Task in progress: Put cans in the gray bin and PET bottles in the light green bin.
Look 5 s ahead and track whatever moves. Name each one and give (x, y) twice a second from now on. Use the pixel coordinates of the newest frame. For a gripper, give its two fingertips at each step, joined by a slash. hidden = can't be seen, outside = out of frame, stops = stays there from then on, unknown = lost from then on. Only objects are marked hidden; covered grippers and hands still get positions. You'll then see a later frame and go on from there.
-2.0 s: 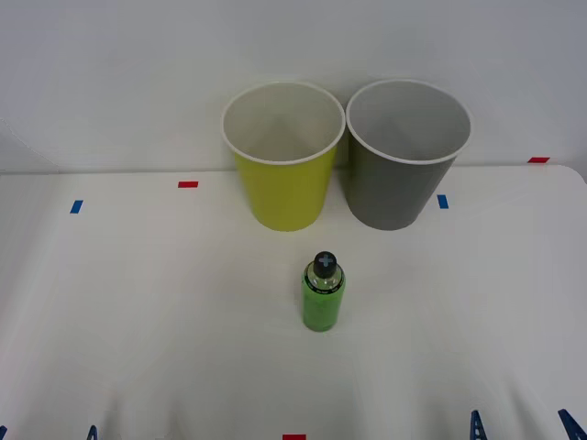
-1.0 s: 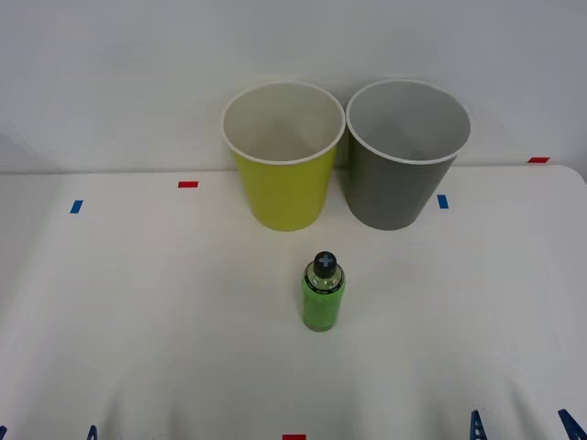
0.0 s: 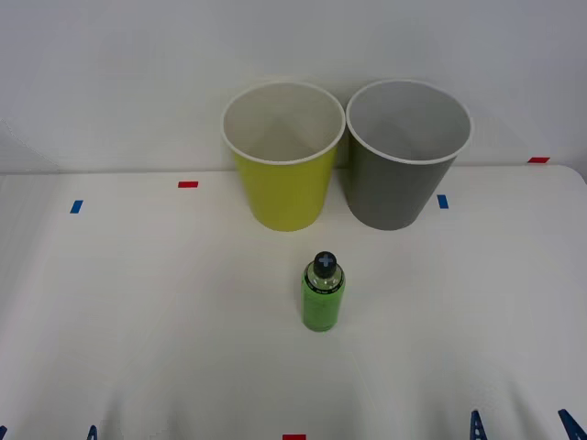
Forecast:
robot's left gripper: (91, 430)/(8, 430) (91, 430)/(8, 430) (108, 424)/(31, 412) (172, 396)/(113, 359) (216, 368)/(162, 327) (249, 342)/(199, 299) (286, 327)/(238, 284) (319, 332)/(270, 286) (334, 326)/(286, 279) (346, 313)/(298, 268) (358, 300)/(309, 257)

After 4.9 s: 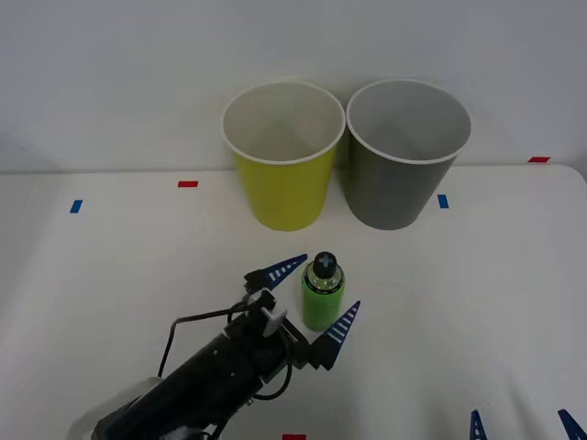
green PET bottle with black cap: (323, 293) (323, 293) (323, 293) (329, 290) (318, 281) (263, 240) (212, 195) (196, 129) (225, 70) (266, 44) (288, 36)
robot's left gripper: (355, 305)/(307, 261) (368, 294)/(318, 252) (371, 287)/(327, 251) (352, 274)/(342, 265) (341, 268)/(332, 260) (284, 224)/(274, 216) (237, 182)/(226, 175) (223, 116)/(212, 109) (246, 48)/(234, 42) (297, 26)/(286, 23) (306, 18)/(295, 15)

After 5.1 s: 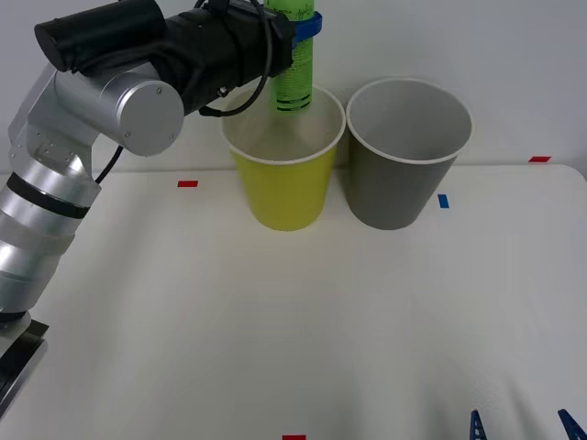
green PET bottle with black cap: (291, 34) (284, 61) (274, 163) (295, 170) (297, 173) (297, 173) (298, 171) (300, 157) (289, 157) stops
robot's left gripper: (310, 16)/(300, 12) (317, 23)/(281, 5) (302, 48)/(246, 18) (253, 143)/(196, 113) (213, 218)/(154, 188) (192, 252)/(129, 235) (173, 253)/(107, 238) (160, 307)/(94, 292) (136, 350)/(66, 337) (115, 401)/(34, 392) (105, 424)/(20, 418)

